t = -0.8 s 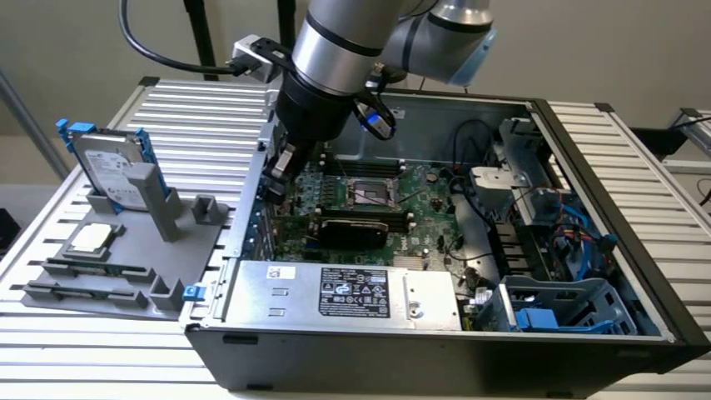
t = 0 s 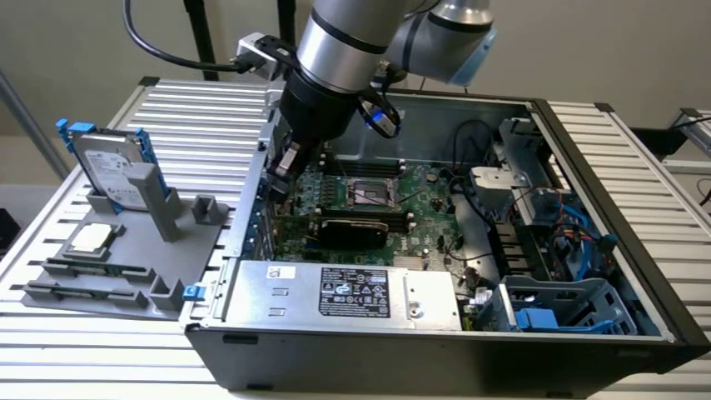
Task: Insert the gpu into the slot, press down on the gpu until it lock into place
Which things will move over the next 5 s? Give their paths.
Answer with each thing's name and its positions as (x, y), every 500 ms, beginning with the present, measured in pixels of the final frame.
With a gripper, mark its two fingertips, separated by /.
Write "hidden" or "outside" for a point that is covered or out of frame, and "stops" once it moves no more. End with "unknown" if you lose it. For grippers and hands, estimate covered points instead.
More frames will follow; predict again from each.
gripper: (280, 197)/(280, 197) (286, 196)/(286, 196) (292, 196)/(292, 196) (300, 198)/(300, 199) (307, 201)/(307, 201) (313, 203)/(313, 203) (319, 204)/(319, 205) (323, 204)/(323, 204) (328, 203)/(328, 203) (333, 202)/(333, 202) (337, 200)/(337, 200)

